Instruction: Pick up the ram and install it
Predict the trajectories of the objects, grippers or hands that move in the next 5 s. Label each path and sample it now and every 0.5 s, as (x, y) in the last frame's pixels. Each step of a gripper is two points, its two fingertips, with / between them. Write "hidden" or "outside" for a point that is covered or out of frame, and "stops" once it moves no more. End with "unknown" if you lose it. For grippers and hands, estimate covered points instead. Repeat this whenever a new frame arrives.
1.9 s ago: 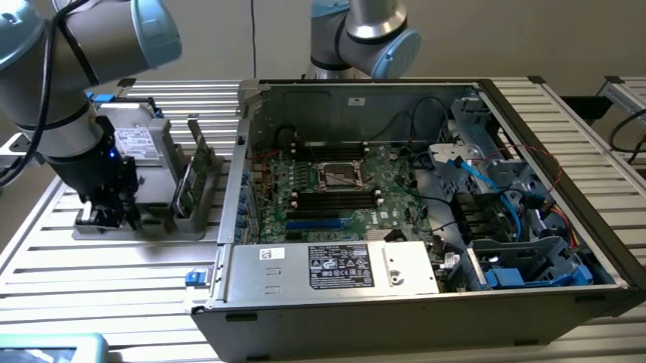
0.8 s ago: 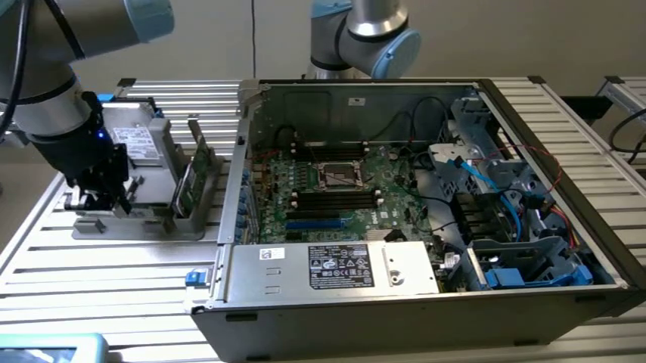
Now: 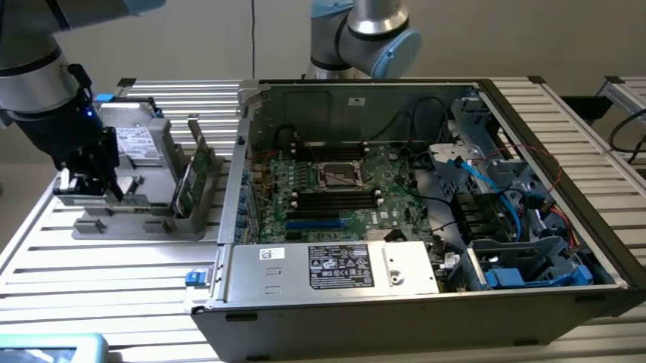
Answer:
green RAM stick: (105, 202) (98, 192) (92, 182) (87, 172) (88, 162) (92, 156) (100, 151) (108, 146) (117, 141) (129, 138) (140, 134)
gripper: (116, 199)/(115, 201) (111, 192)/(111, 194) (106, 183)/(106, 185) (103, 171)/(103, 173) (102, 159)/(101, 161) (109, 153)/(108, 156) (117, 150)/(117, 152) (126, 146)/(125, 148) (134, 141)/(133, 143) (143, 136)/(142, 138) (154, 131)/(154, 133)

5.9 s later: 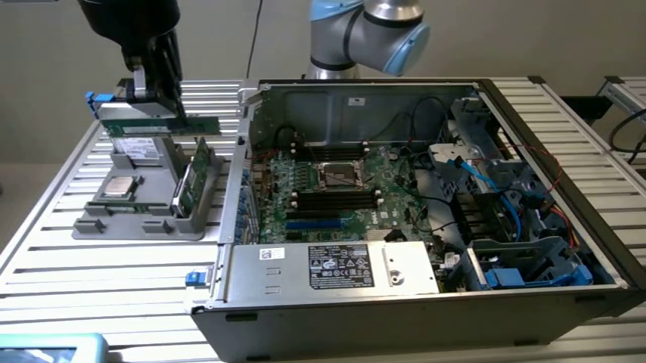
green RAM stick: (160, 127) (178, 126) (195, 126) (212, 125) (229, 126) (246, 128) (262, 129) (281, 129) (300, 129) (311, 129) (320, 128)
gripper: (179, 125)/(178, 127) (195, 124)/(195, 127) (211, 124)/(211, 126) (229, 123)/(229, 125) (246, 124)/(246, 126) (262, 127)/(262, 129) (279, 127)/(279, 130) (297, 127)/(297, 130) (315, 128)/(316, 130) (329, 127)/(330, 129) (335, 126)/(336, 128)

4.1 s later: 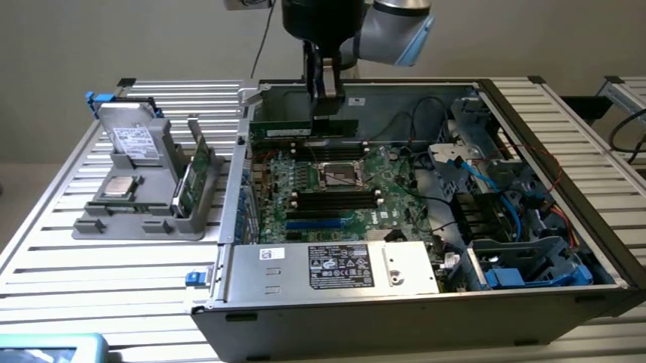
green RAM stick: (304, 129) (313, 128) (322, 127) (326, 126) stops
gripper: (319, 128)/(319, 130) (331, 127)/(331, 129) (336, 125)/(337, 127) stops

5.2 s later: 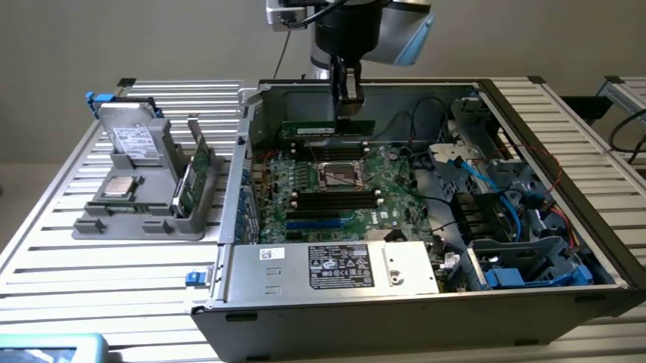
green RAM stick: (328, 129) (329, 130) (331, 132) (333, 135) (333, 138) (332, 141) (332, 145) (333, 149) (335, 153) (336, 157) (337, 160)
gripper: (341, 127)/(342, 128) (342, 129)/(342, 130) (344, 130)/(344, 132) (345, 133)/(345, 135) (345, 135)/(345, 137) (345, 139)/(345, 140) (344, 143)/(345, 144) (345, 146)/(346, 148) (347, 150)/(348, 152) (348, 154)/(349, 156) (349, 159)/(349, 161)

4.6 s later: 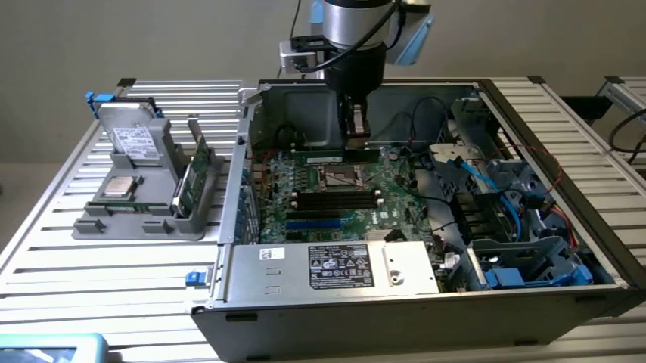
green RAM stick: (336, 158) (337, 161) (337, 163) (338, 166) (338, 168) (339, 171) (339, 173) (339, 177) stops
gripper: (348, 155)/(349, 157) (348, 160)/(349, 162) (348, 164)/(349, 165) (348, 164)/(349, 166) (349, 166)/(349, 168) (351, 168)/(351, 169) (351, 171)/(351, 172) (350, 175)/(351, 176) stops

